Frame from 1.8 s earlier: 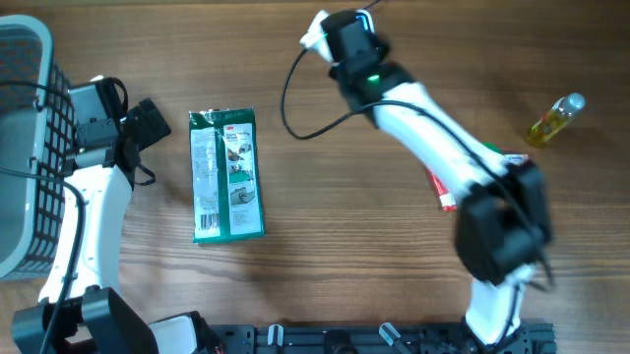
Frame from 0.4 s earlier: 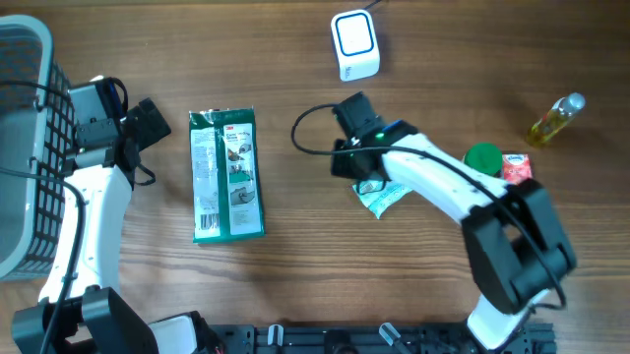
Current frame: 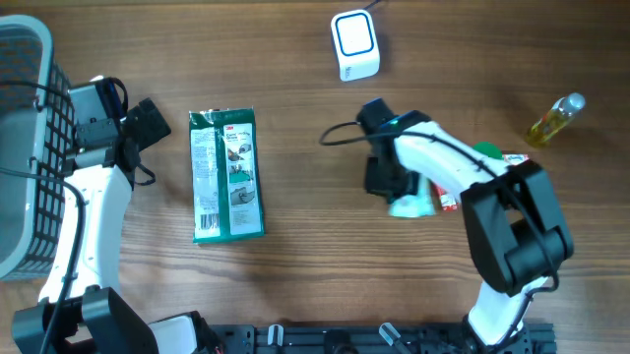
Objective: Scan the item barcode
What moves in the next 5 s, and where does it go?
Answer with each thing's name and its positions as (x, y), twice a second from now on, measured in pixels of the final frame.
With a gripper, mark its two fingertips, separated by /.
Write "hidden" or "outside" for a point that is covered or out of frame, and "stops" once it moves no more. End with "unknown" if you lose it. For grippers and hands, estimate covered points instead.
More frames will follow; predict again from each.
green 3M glove packet: (226, 175) (226, 175) (226, 175) (247, 172) (278, 172) (274, 173) (265, 175) (270, 173) (292, 175) (302, 176) (302, 176)
small pale teal packet: (411, 190) (442, 182) stops
thin red sachet: (439, 177) (457, 169) stops
right gripper: (392, 187)/(429, 179) (382, 163)/(421, 151) (228, 201)/(258, 177) (272, 192)/(293, 171) (318, 183)/(332, 165) (317, 185)/(329, 171) (282, 181)/(299, 169) (270, 181)/(293, 169) (280, 176)/(307, 164) (291, 175)/(321, 166) (300, 177)/(331, 173)

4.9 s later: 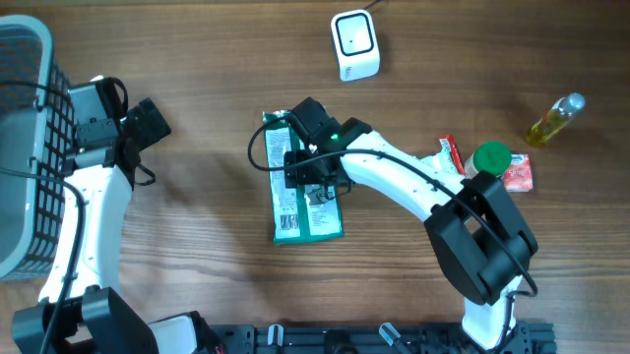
green 3M glove packet: (302, 176) (299, 176) (310, 179) (317, 182) (319, 184) (321, 184) (329, 148) (337, 113) (385, 21) (381, 5) (376, 9)
right gripper: (299, 177)/(331, 173) (305, 180)/(332, 175) (311, 180)/(342, 174) (314, 180)/(348, 175) (314, 183)/(350, 177) (316, 183)/(353, 177) (329, 154)/(359, 147) (342, 126)/(364, 116) (366, 36)/(383, 29) (363, 8)/(376, 7) (357, 8)/(369, 9)

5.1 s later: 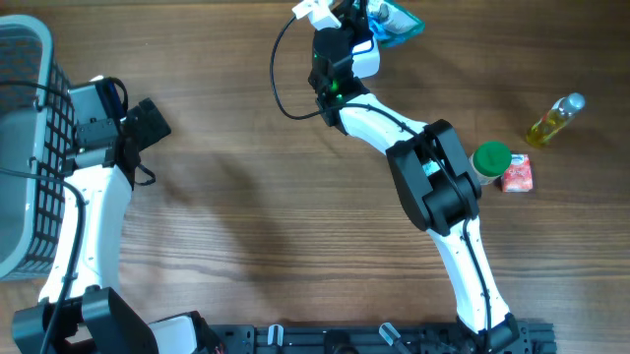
green 3M glove packet: (376, 10) (383, 11) (341, 91) (295, 172) (284, 178) (322, 113) (374, 25) (345, 18) (329, 24) (342, 34) (302, 124)
right gripper: (356, 8)/(368, 10) (361, 10)/(373, 11) (330, 91)/(346, 88) (296, 176)/(318, 166) (289, 190)/(312, 180) (321, 122)/(339, 116) (364, 25)/(376, 26) (341, 18)/(351, 20) (332, 28)/(343, 31) (339, 41)/(350, 44) (309, 137)/(321, 142)

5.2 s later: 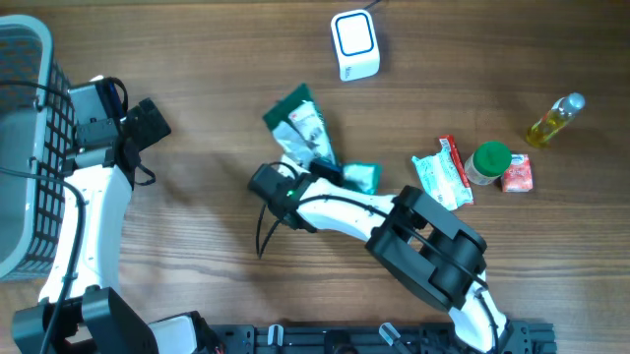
green 3M glove packet: (317, 148) (355, 156) (362, 157) stops
right gripper: (323, 162)/(335, 169) (351, 170)/(381, 156) (341, 157)/(385, 136) (337, 153)/(384, 132) (337, 153)/(384, 132) (337, 153)/(384, 132) (366, 132)/(425, 118) (507, 189)/(584, 184) (528, 200)/(605, 185) (472, 179)/(531, 172) (446, 180)/(501, 175)

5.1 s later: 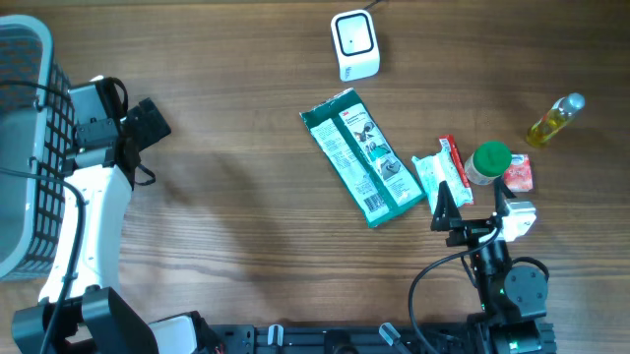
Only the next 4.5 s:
left gripper: (102, 153)/(154, 128) (102, 153)/(154, 128) (87, 155)/(142, 127) (32, 179)/(101, 144) (56, 245)/(134, 220) (78, 196)/(167, 206) (113, 193)/(187, 194) (148, 191)/(207, 182) stops

